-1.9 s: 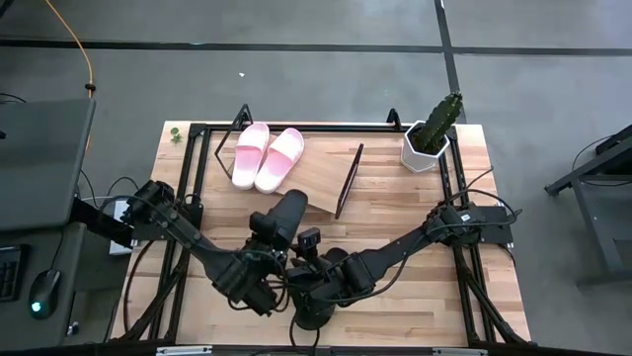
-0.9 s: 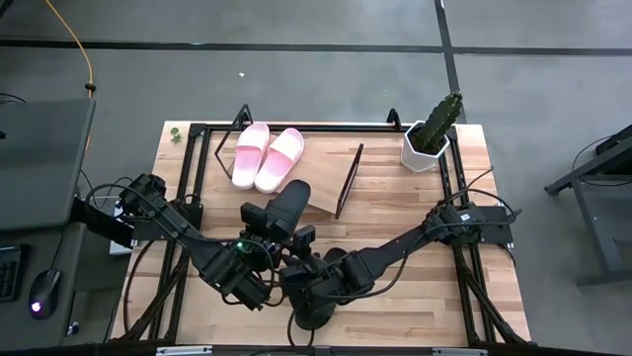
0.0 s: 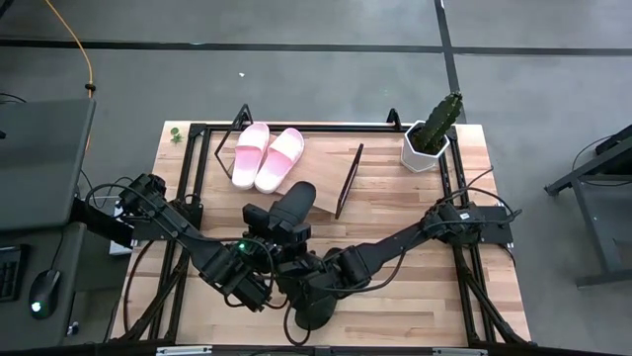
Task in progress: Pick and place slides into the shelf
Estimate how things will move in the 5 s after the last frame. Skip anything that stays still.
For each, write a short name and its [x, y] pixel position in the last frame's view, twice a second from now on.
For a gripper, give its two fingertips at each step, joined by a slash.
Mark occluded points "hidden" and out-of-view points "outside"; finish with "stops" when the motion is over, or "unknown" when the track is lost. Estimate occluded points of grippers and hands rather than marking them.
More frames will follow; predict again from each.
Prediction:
black slide sandal: [286, 214] [286, 215] [287, 218] [288, 211] [288, 201] [289, 187] [291, 171] stops
robot's left gripper: [280, 219]/[280, 220] [279, 221]/[279, 222] [277, 221]/[277, 223] [275, 207]/[276, 222] [255, 183]/[259, 203] [232, 160]/[235, 181] [225, 158]/[227, 180] stops
robot's right gripper: [277, 252]/[277, 245] [277, 249]/[277, 248] [276, 248]/[276, 247] [279, 245]/[279, 245] [280, 230]/[280, 230] [277, 215]/[277, 214] [281, 196]/[281, 196] [287, 195]/[287, 194] [291, 203]/[291, 203] [292, 202]/[292, 202] [288, 196]/[288, 196]

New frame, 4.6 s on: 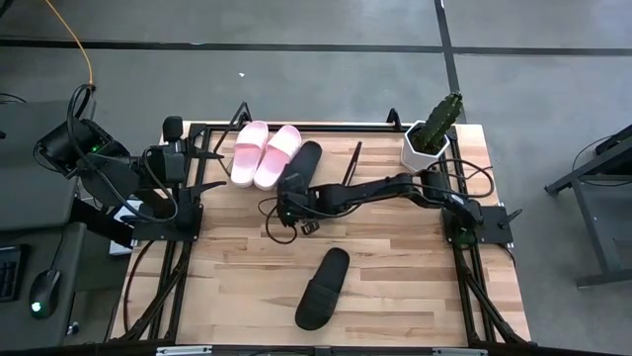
robot's left gripper: [225, 159]/[227, 181] [225, 159]/[227, 181] [225, 159]/[227, 181] [225, 159]/[227, 181] [225, 159]/[227, 181] [225, 159]/[227, 181] [225, 159]/[227, 181] [231, 168]/[233, 189] [241, 179]/[242, 199] [248, 189]/[249, 208] [251, 192]/[252, 212]
robot's right gripper: [291, 200]/[291, 200] [287, 197]/[287, 196] [282, 197]/[282, 196] [285, 203]/[282, 194] [288, 207]/[285, 193] [283, 229]/[281, 215] [279, 255]/[279, 239] [290, 271]/[291, 254] [302, 291]/[303, 272] [307, 297]/[308, 278] [319, 298]/[322, 279]

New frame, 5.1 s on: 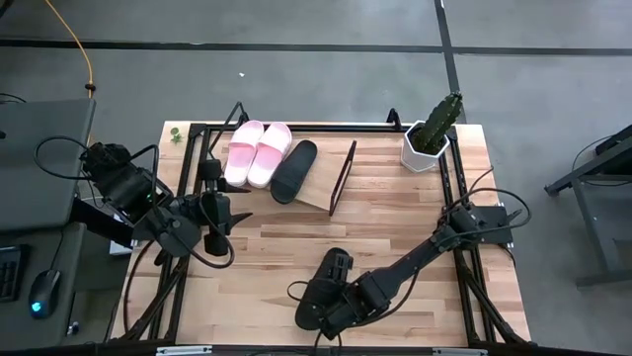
robot's right gripper: [319, 296]/[323, 278] [319, 294]/[323, 277] [323, 290]/[324, 272] [322, 281]/[322, 263] [323, 281]/[322, 264] [319, 288]/[321, 271] [308, 281]/[310, 266] [318, 275]/[320, 259] [341, 235]/[341, 219] [350, 201]/[349, 187] [369, 209]/[366, 200]

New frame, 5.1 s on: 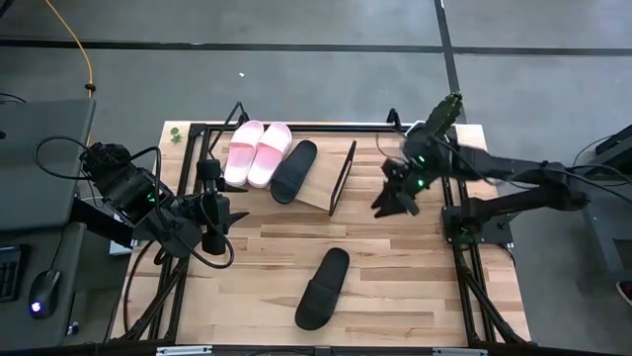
robot's right gripper: [373, 216]/[370, 209] [370, 243]/[367, 233] [355, 258]/[352, 248] [342, 275]/[340, 266] [339, 285]/[338, 275] [329, 298]/[327, 288] [328, 297]/[327, 286] [328, 298]/[327, 287] [325, 295]/[326, 285] [323, 292]/[324, 281] [328, 299]/[328, 288]

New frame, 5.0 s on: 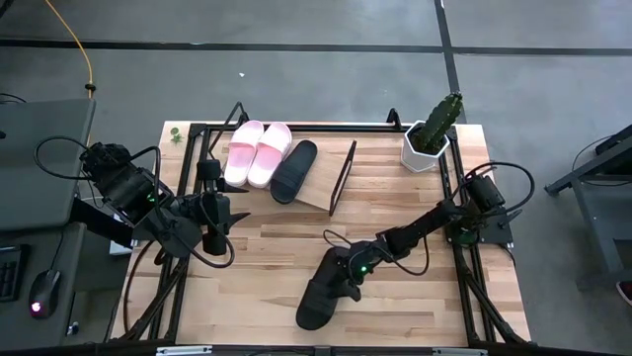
black slide sandal: [322, 289] [322, 289] [323, 289] [323, 289] [321, 288] [311, 278] [304, 259] [302, 220] [303, 195] [309, 187] [315, 180]
robot's right gripper: [328, 299]/[328, 288] [328, 299]/[328, 288] [328, 294]/[328, 293] [329, 293]/[329, 293] [327, 292]/[327, 292] [313, 288]/[313, 288] [307, 271]/[307, 271] [305, 232]/[305, 232] [306, 204]/[306, 204] [310, 187]/[310, 187] [317, 182]/[317, 182]

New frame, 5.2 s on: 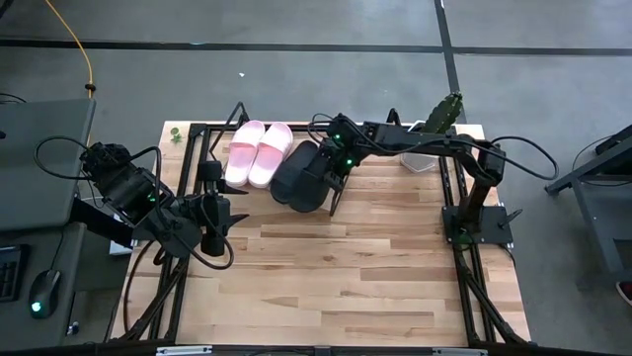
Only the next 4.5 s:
black slide sandal: [317, 177] [319, 178] [322, 179] [325, 183] [327, 190] stops
robot's left gripper: [248, 194]/[249, 213] [248, 194]/[249, 213] [248, 194]/[249, 213] [248, 194]/[249, 213] [248, 194]/[249, 213] [248, 191]/[249, 209] [234, 179]/[236, 199] [220, 171]/[221, 190] [219, 174]/[220, 191] [217, 162]/[219, 180]
robot's right gripper: [318, 181]/[318, 181] [320, 182]/[320, 182] [324, 182]/[324, 182] [324, 183]/[325, 182] [324, 185]/[326, 181] [319, 182]/[321, 177] [310, 175]/[309, 168] [321, 187]/[319, 178] [330, 190]/[327, 180] [332, 165]/[331, 155]

